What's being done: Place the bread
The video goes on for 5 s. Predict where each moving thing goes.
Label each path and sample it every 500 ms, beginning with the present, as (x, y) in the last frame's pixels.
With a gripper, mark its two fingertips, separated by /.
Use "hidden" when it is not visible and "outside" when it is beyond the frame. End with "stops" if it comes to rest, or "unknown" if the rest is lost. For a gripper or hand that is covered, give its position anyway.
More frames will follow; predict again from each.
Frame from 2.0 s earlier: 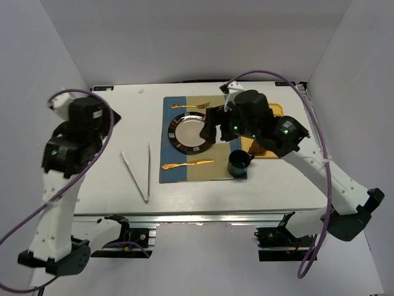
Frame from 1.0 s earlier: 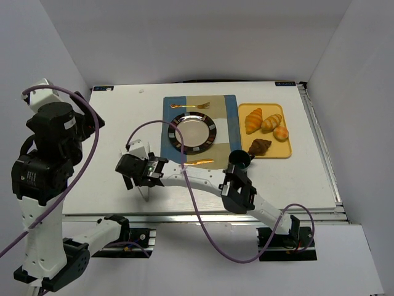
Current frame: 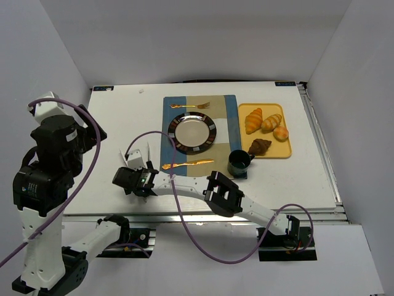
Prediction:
metal tongs: (139, 171) (141, 171) (174, 127) (266, 128) (273, 133) (266, 140) (262, 142) (259, 122) (199, 125) (192, 133) (197, 128)
dark brown croissant: (259, 147) (259, 147) (259, 147) (259, 147) (259, 147) (259, 147) (259, 143) (254, 120) (193, 124) (186, 132) (183, 134)
robot's left gripper: (70, 137)/(96, 124) (69, 132)/(96, 119) (63, 92)/(90, 76) (93, 89)/(118, 77) (107, 90)/(130, 80) (108, 91)/(131, 81) (107, 93)/(130, 83) (106, 93)/(129, 83) (102, 95)/(125, 83) (98, 99)/(122, 87) (99, 100)/(122, 88)
robot's right gripper: (133, 184)/(150, 178) (140, 175)/(147, 172) (167, 129)/(178, 128) (273, 126)/(283, 129) (273, 133)/(284, 139) (264, 142)/(276, 149) (259, 148)/(268, 153) (263, 120)/(272, 124) (199, 128)/(207, 129) (192, 137)/(202, 136) (190, 136)/(203, 135)

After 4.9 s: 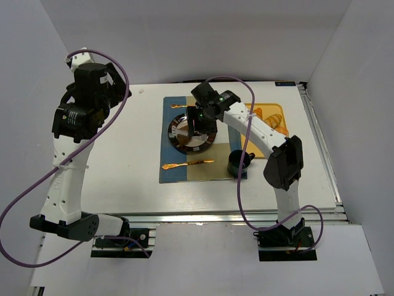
metal tongs: (190, 133) (240, 105) (284, 110) (278, 115) (279, 118) (283, 102) (235, 103) (215, 117) (210, 123) (205, 121) (159, 144)
golden striped bread roll: (271, 122) (271, 122) (271, 122) (271, 123) (270, 123) (275, 108) (224, 109) (207, 125) (200, 131) (197, 129) hidden
robot's left gripper: (99, 100)/(122, 88) (99, 100)/(123, 88) (105, 101)/(128, 90) (105, 101)/(128, 90) (106, 102)/(129, 91) (107, 101)/(130, 91) (108, 101)/(130, 91) (103, 105)/(126, 94) (104, 107)/(126, 96) (104, 108)/(126, 96) (96, 105)/(119, 92)
robot's right gripper: (189, 136)/(202, 136) (227, 108)/(240, 112) (283, 113)/(294, 120) (276, 115)/(287, 121) (278, 119)/(283, 122) (282, 107)/(284, 108) (239, 105)/(241, 106) (216, 121)/(218, 121) (211, 126)/(215, 127) (207, 123)/(217, 123) (166, 148)/(174, 143)

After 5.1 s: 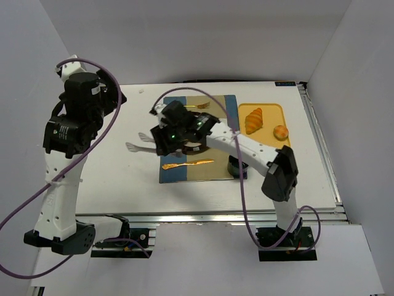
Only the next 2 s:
metal tongs: (153, 147) (140, 167) (141, 181) stops
robot's left gripper: (95, 105)/(118, 92) (90, 114)/(114, 101) (94, 128)/(118, 116) (78, 107)/(102, 92) (75, 107)/(98, 91)
robot's right gripper: (158, 152)/(166, 147) (146, 178)/(154, 173) (141, 190)/(152, 182) (136, 187)/(151, 175) (216, 138)/(237, 135)

